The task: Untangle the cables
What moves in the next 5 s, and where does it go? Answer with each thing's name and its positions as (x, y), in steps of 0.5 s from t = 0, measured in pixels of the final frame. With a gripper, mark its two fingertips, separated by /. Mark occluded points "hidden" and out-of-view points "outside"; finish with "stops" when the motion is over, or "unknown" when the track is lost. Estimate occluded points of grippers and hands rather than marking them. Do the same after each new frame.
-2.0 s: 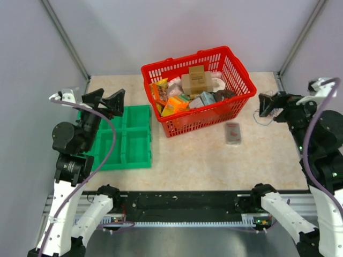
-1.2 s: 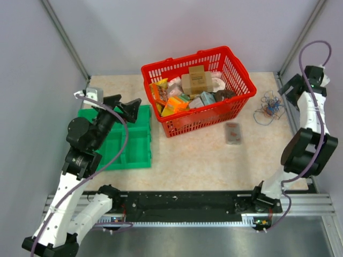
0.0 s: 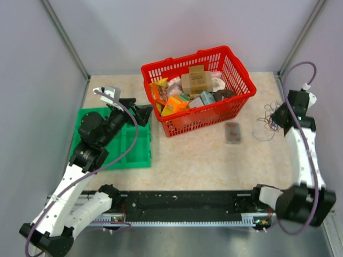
thin black cable: (270, 118) (220, 144) (205, 150) (202, 151) (202, 152) (202, 155) (200, 156) (186, 145) (152, 130) (148, 133) (146, 118)
thin orange cable: (271, 123) (223, 147) (207, 152) (204, 154) (204, 156) (203, 159) (201, 159) (203, 158) (209, 156) (215, 153) (216, 152)
thin blue cable: (273, 122) (223, 143) (208, 148) (205, 150) (206, 152) (205, 155) (204, 156) (204, 154) (207, 151) (212, 149) (214, 149)
thin blue cable: (267, 127) (219, 151) (206, 157) (204, 159) (204, 160) (204, 163) (203, 166) (204, 164) (209, 159) (215, 158) (217, 157)
thin dark blue cable: (271, 119) (218, 142) (203, 147) (201, 148) (202, 150) (202, 152) (202, 154) (201, 152) (202, 149) (207, 147) (209, 146)
thin black cable: (270, 120) (220, 146) (205, 152) (203, 153) (203, 154) (203, 156) (202, 158) (202, 156) (205, 153) (210, 151) (212, 150)
thin yellow cable: (271, 123) (222, 146) (207, 152) (204, 153) (204, 155) (203, 156) (202, 157) (202, 154) (207, 151) (212, 149) (214, 148)
robot's left gripper: (136, 99)/(153, 105) (155, 109)/(168, 116) (184, 157)/(192, 169) (195, 154)/(203, 164) (194, 154)/(198, 158) (196, 154)/(196, 154) (199, 149)/(199, 149) (191, 135)/(191, 135) (136, 102)/(136, 102) (153, 115)/(153, 115) (122, 100)/(122, 100)
robot's right gripper: (276, 118)/(276, 118) (223, 147)/(224, 147) (203, 150)/(203, 150) (203, 151)/(203, 152) (204, 152)/(204, 152) (207, 155)/(218, 156) (202, 157)/(211, 155) (210, 156)/(212, 157) (216, 156)/(219, 157) (226, 152)/(228, 153) (226, 153)/(229, 154)

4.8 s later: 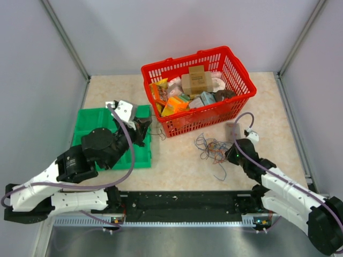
thin black cable: (154, 131) (137, 102) (132, 92) (135, 105) (136, 115) stops
thin orange cable: (216, 152) (216, 152) (216, 152) (216, 152) (216, 152) (215, 153) (210, 154) (207, 155) (205, 156) stops
thin blue cable: (214, 149) (214, 149) (214, 149) (214, 149) (214, 149) (213, 149) (209, 148) (206, 151) stops
thin blue cable: (217, 157) (217, 157) (217, 157) (217, 157) (217, 157) (215, 158) (206, 158) (203, 160) (201, 162) stops
thin dark blue cable: (209, 146) (209, 146) (209, 146) (209, 146) (209, 146) (208, 146) (205, 145) (204, 148) (204, 150) stops
thin black cable: (212, 150) (212, 150) (212, 150) (212, 150) (212, 150) (211, 150) (208, 149) (205, 153) (203, 155) stops
thin yellow cable: (214, 148) (214, 148) (214, 148) (214, 148) (214, 148) (213, 149) (210, 148) (207, 152) (205, 154) stops
robot's left gripper: (150, 118)/(150, 118) (119, 87)/(119, 87) (125, 81)/(125, 81) (128, 106)/(128, 106) (134, 121)/(134, 121) (121, 119)/(135, 111) (171, 155)/(178, 160) (194, 168)/(202, 175) (196, 165)/(205, 172) (195, 159)/(203, 160) (201, 162)/(205, 162)
robot's right gripper: (226, 152)/(229, 153) (227, 153)/(229, 154) (226, 154)/(229, 155) (226, 154)/(228, 155) (225, 154)/(228, 155) (224, 155)/(227, 156) (214, 159)/(216, 159) (206, 159)/(207, 159) stops

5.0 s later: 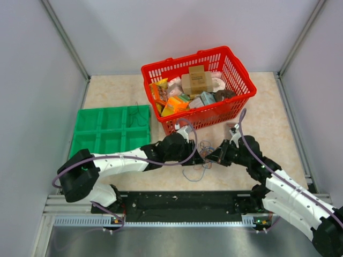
thin orange cable: (204, 158) (203, 158) (203, 159) (203, 157) (200, 154) (197, 149) (189, 141) (167, 139) (146, 137) (134, 141) (135, 146)
thin blue cable: (199, 164) (199, 164) (199, 164) (199, 164) (197, 165) (198, 164) (202, 162) (204, 162) stops
robot's left gripper: (201, 162)/(205, 162) (201, 160)/(206, 160) (200, 158)/(203, 157) (202, 158)/(202, 158) (198, 151)/(198, 151) (193, 143)/(193, 143) (186, 126)/(186, 126) (141, 116)/(141, 116) (128, 130)/(128, 130) (138, 141)/(138, 141) (127, 150)/(142, 140)
robot's right gripper: (205, 157)/(206, 157) (206, 157)/(206, 157) (205, 157)/(206, 157) (205, 157)/(206, 157) (206, 157)/(207, 157) (213, 157)/(213, 157) (224, 156)/(225, 157) (223, 156)/(224, 156) (221, 156)/(222, 157) stops

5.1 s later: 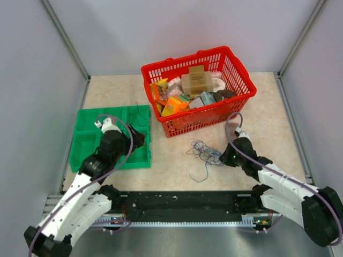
thin blue cable: (209, 154) (204, 154) (205, 157) (205, 157) (205, 158) (205, 158) (202, 151) (198, 138) (153, 113) hidden hidden
thin blue cable: (206, 163) (203, 164) (203, 166) (203, 167) (203, 168) (203, 168) (207, 164) (221, 162) stops
thin black cable: (204, 154) (199, 155) (201, 157) (202, 157) (203, 158) (204, 158) (207, 159) (212, 155) stops
thin yellow cable: (208, 155) (203, 156) (203, 157) (204, 158) (204, 158) (204, 158) (205, 157) (215, 151) (218, 151) stops
robot's left gripper: (130, 144)/(144, 136) (178, 159)/(187, 163) (200, 162)/(210, 169) (201, 155)/(210, 158) (201, 159)/(210, 158) (206, 157)/(206, 157) (204, 143)/(204, 143) (193, 130)/(193, 130) (147, 94)/(147, 94) (121, 110)/(121, 110) (102, 113)/(102, 113)
robot's right gripper: (220, 158)/(221, 158) (213, 157)/(214, 157) (211, 157)/(212, 157) (211, 157)/(212, 157) (211, 157)/(212, 157) (212, 157)/(213, 157) (221, 157)/(221, 157) (232, 158)/(232, 158) (233, 158)/(233, 158) (231, 156)/(231, 156) (230, 156)/(230, 156)

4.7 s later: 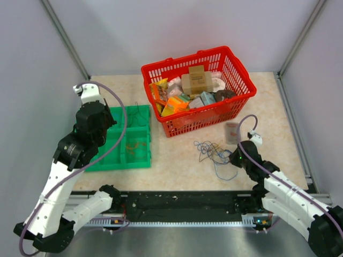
thin blue cable: (222, 163) (222, 162) (222, 162) (222, 162) (222, 162) (222, 162) (218, 164) (211, 167) (207, 168) (204, 167) (181, 156)
thin dark blue cable: (211, 150) (211, 150) (211, 150) (211, 150) (211, 150) (210, 150) (208, 152) (204, 156) (203, 159) (205, 159) (210, 156)
thin black cable: (214, 154) (213, 153) (213, 153) (213, 153) (213, 153) (212, 153) (210, 155) (206, 160) (204, 162) (206, 163) (213, 160)
thin yellow cable: (219, 151) (218, 151) (218, 151) (218, 151) (218, 151) (218, 151) (214, 153) (208, 157) (204, 159) (205, 159) (213, 156)
robot's left gripper: (107, 110)/(107, 110) (99, 118)/(99, 118) (100, 130)/(100, 130) (112, 132)/(112, 132) (108, 138)/(108, 138) (102, 156)/(115, 141) (154, 139)/(166, 139) (198, 162)/(205, 166) (200, 164)/(209, 165) (202, 163)/(202, 163) (186, 142)/(186, 142)
robot's right gripper: (230, 156)/(230, 156) (230, 156)/(230, 156) (229, 156)/(229, 156) (229, 156)/(229, 156) (229, 156)/(229, 156) (228, 156)/(228, 156) (221, 158)/(221, 158) (211, 160)/(211, 160) (210, 160)/(210, 160) (212, 160)/(212, 160) (229, 157)/(229, 157)

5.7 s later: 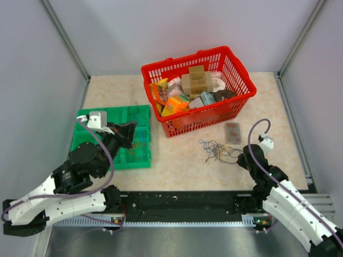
thin blue cable: (142, 138) hidden (107, 147) (108, 149) (110, 147) stops
thin dark blue cable: (216, 149) (216, 149) (216, 149) (216, 149) (216, 149) (216, 149) (211, 149) (203, 152) (202, 157) (201, 160) (201, 160)
thin black cable: (222, 154) (222, 154) (222, 154) (221, 154) (221, 154) (220, 154) (214, 155) (203, 158) (202, 161) (203, 164) (205, 165)
thin yellow cable: (225, 152) (225, 152) (225, 152) (225, 152) (225, 152) (224, 152) (217, 153) (205, 156) (203, 159) (203, 161) (205, 163)
robot's left gripper: (136, 122)/(136, 122) (112, 111)/(112, 111) (107, 119)/(107, 119) (102, 130)/(102, 130) (105, 143)/(105, 143) (109, 149)/(119, 141) (134, 131)/(145, 127) (192, 162)/(198, 168) (191, 155)/(201, 159) (194, 157)/(194, 157) (193, 144)/(193, 144)
robot's right gripper: (240, 156)/(240, 156) (239, 155)/(239, 155) (239, 154)/(239, 154) (237, 154)/(237, 154) (237, 153)/(237, 153) (237, 153)/(237, 153) (229, 154)/(229, 154) (209, 157)/(209, 157) (207, 160)/(207, 160) (208, 160)/(208, 160) (216, 159)/(221, 160)

